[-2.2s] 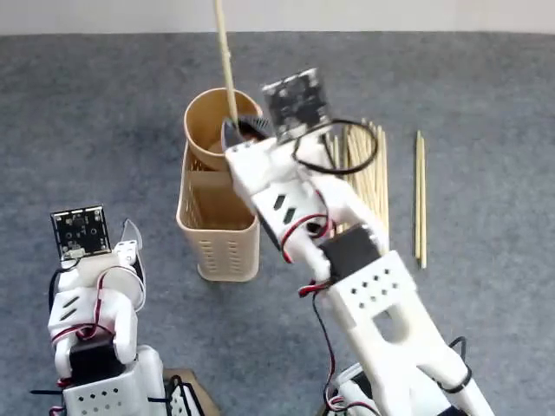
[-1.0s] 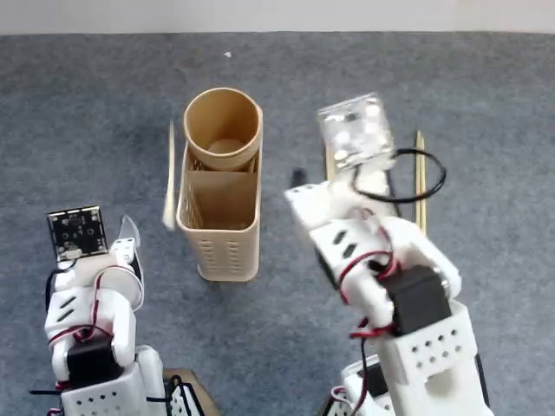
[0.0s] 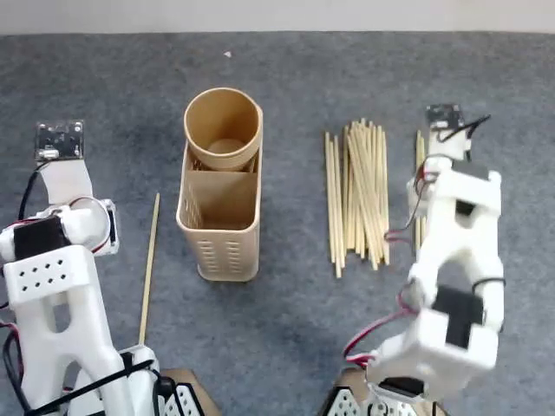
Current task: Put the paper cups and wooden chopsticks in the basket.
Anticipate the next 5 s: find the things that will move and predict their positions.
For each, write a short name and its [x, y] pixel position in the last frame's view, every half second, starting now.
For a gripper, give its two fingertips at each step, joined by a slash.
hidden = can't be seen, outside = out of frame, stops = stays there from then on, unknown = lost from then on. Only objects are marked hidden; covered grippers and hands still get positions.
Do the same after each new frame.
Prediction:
wooden chopstick: [418, 195] [416, 195] [414, 195] [426, 129] [373, 83] [275, 95] [251, 153] [245, 182] [239, 198] stops
wooden chopstick: [423, 203] [421, 203] [419, 203] [429, 137] [375, 90] [278, 100] [254, 155] [247, 182] [241, 196] stops
left gripper: [108, 227]/[90, 229] [109, 229]/[92, 230] [110, 230]/[93, 232] [112, 233]/[95, 234] [114, 235]/[96, 237] [114, 236]/[97, 237] [114, 236]/[97, 237] [96, 222]/[75, 224] [91, 211]/[66, 214] [145, 230]/[118, 226] [162, 246]/[142, 242]
right gripper: [415, 208]/[435, 208] [413, 205]/[430, 205] [412, 202]/[424, 202] [421, 137]/[434, 138] [360, 98]/[377, 98] [263, 116]/[279, 115] [248, 136]/[274, 129] [291, 165]/[320, 163] [340, 206]/[368, 209] [365, 267]/[389, 265] [361, 276]/[385, 272]

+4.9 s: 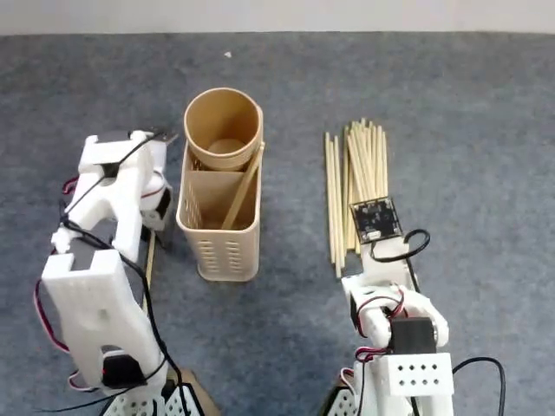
wooden chopstick: [149, 270] [114, 189] [120, 72] [199, 103] [222, 169] [232, 196] stops
wooden chopstick: [366, 196] [366, 196] [366, 196] [366, 196] [366, 196] [366, 196] [366, 196] [366, 196] [361, 192] [349, 183] [349, 183]
wooden chopstick: [362, 203] [362, 203] [362, 203] [362, 203] [362, 203] [362, 203] [362, 203] [362, 203] [360, 200] [354, 192] [354, 192]
left gripper: [165, 248]/[139, 243] [126, 171]/[116, 170] [126, 57]/[112, 58] [203, 50]/[185, 49] [220, 53]/[201, 49] [180, 124]/[159, 122] [121, 224]/[98, 226] [130, 246]/[110, 248] stops
right gripper: [361, 276]/[385, 272] [361, 275]/[385, 271] [362, 274]/[386, 270] [362, 274]/[386, 270] [362, 274]/[386, 270] [371, 250]/[395, 248] [380, 214]/[404, 214] [365, 198]/[387, 197] [356, 194]/[375, 191] [357, 191]/[370, 188] [357, 191]/[370, 188]

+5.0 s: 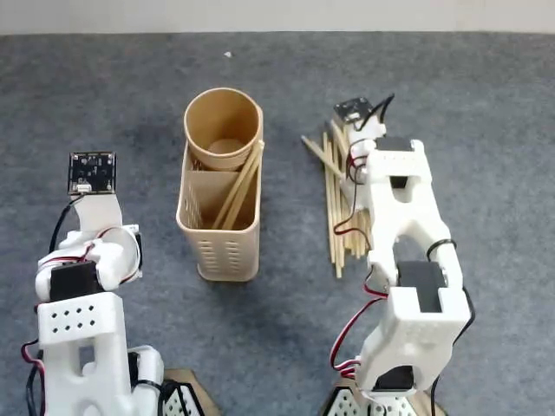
wooden chopstick: [364, 184] [364, 184] [362, 146] [360, 107] [358, 69] [273, 87] [255, 124] [253, 165] [252, 198] stops
wooden chopstick: [362, 185] [362, 185] [363, 171] [364, 157] [364, 143] hidden hidden hidden [302, 176] stops
wooden chopstick: [349, 183] [317, 198] [312, 198] [308, 199] [304, 199] hidden hidden hidden [305, 203] stops
wooden chopstick: [354, 192] [325, 208] [324, 209] [323, 210] [322, 211] hidden hidden hidden [322, 211] stops
wooden chopstick: [360, 191] [356, 191] [353, 190] [350, 190] [347, 189] hidden hidden hidden [346, 189] stops
right gripper: [357, 191]/[370, 188] [358, 191]/[369, 188] [356, 158]/[368, 156] [354, 125]/[366, 123] [352, 92]/[364, 91] [264, 96]/[279, 99] [286, 112]/[304, 114] [335, 131]/[357, 131] [371, 152]/[395, 150] [356, 184]/[378, 180] [345, 192]/[362, 189]

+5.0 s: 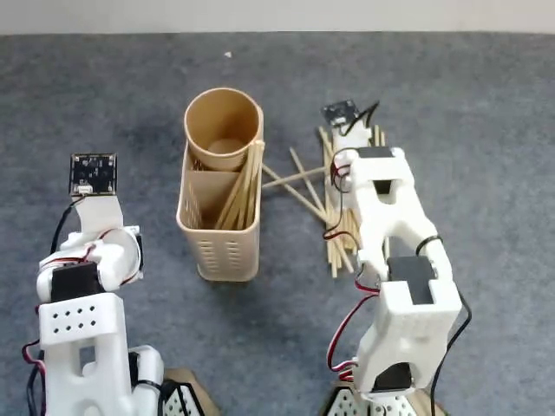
wooden chopstick: [302, 176] [313, 173] [332, 169] [336, 168] [336, 168] [320, 155] [301, 138] [289, 131] [285, 136] stops
wooden chopstick: [346, 189] [349, 189] [354, 189] [356, 189] [356, 189] [362, 150] [370, 102] [324, 100] [248, 115] [229, 140] [243, 208]
right gripper: [345, 192]/[362, 189] [351, 158]/[364, 155] [359, 100]/[373, 98] [351, 162]/[370, 159] [347, 197]/[367, 193] [353, 165]/[371, 162] [361, 119]/[377, 117] [314, 107]/[331, 106] [241, 130]/[257, 128] [252, 137]/[271, 134] [341, 146]/[366, 147]

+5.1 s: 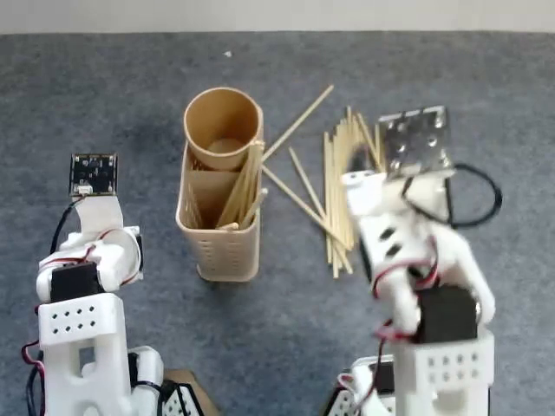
wooden chopstick: [245, 222] [245, 217] [245, 211] [245, 208] hidden hidden hidden [243, 203] stops
wooden chopstick: hidden hidden hidden [359, 185] [295, 159] [231, 133] [187, 144] [172, 211] [172, 256] stops
wooden chopstick: [380, 191] [380, 191] [380, 191] [355, 181] [293, 158] [231, 135] [199, 146] [211, 208] stops
left gripper: [131, 246]/[111, 248] [131, 246]/[111, 248] [131, 246]/[111, 248] [131, 246]/[111, 248] [132, 246]/[112, 248] [132, 246]/[112, 248] [133, 246]/[113, 248] [133, 246]/[113, 248] [100, 236]/[80, 239] [110, 250]/[90, 253] [112, 249]/[92, 253]
right gripper: [359, 147]/[385, 149] [366, 173]/[388, 173] [372, 198]/[390, 197] [352, 205]/[367, 202] [291, 184]/[306, 180] [231, 163]/[245, 157] [200, 148]/[217, 140] [213, 141]/[239, 130] [382, 142]/[406, 147] [365, 204]/[387, 201] [366, 213]/[383, 211]

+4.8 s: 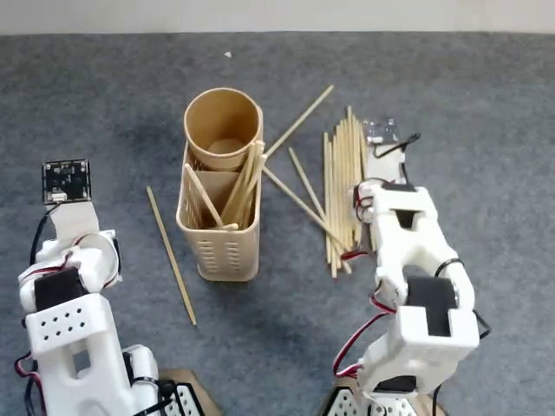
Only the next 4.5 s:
wooden chopstick: [172, 256] [172, 256] [172, 256] [172, 256] [172, 256] [172, 256] [172, 256] [167, 242] [144, 173] [122, 105]
wooden chopstick: [211, 208] [211, 208] [211, 208] [211, 208] [211, 208] [205, 209] [198, 211] stops
wooden chopstick: [372, 188] [372, 186] [363, 91] [241, 91] [224, 118] [200, 191] [198, 220] stops
wooden chopstick: [368, 191] [369, 189] [357, 130] [279, 225] [277, 219] stops
left gripper: [110, 250]/[90, 253] [114, 249]/[94, 252] [118, 248]/[98, 251] [120, 249]/[100, 251] [120, 249]/[100, 252] [103, 240]/[83, 244] [113, 217]/[90, 219] [159, 204]/[135, 203] [141, 143]/[123, 143] [123, 82]/[112, 83]
right gripper: [364, 217]/[384, 214] [369, 208]/[382, 206] [352, 101]/[371, 101] [231, 88]/[248, 87] [223, 140]/[245, 129] [245, 163]/[275, 150] [338, 194]/[366, 199] [342, 244]/[367, 246] [340, 244]/[364, 247] [338, 244]/[361, 248]

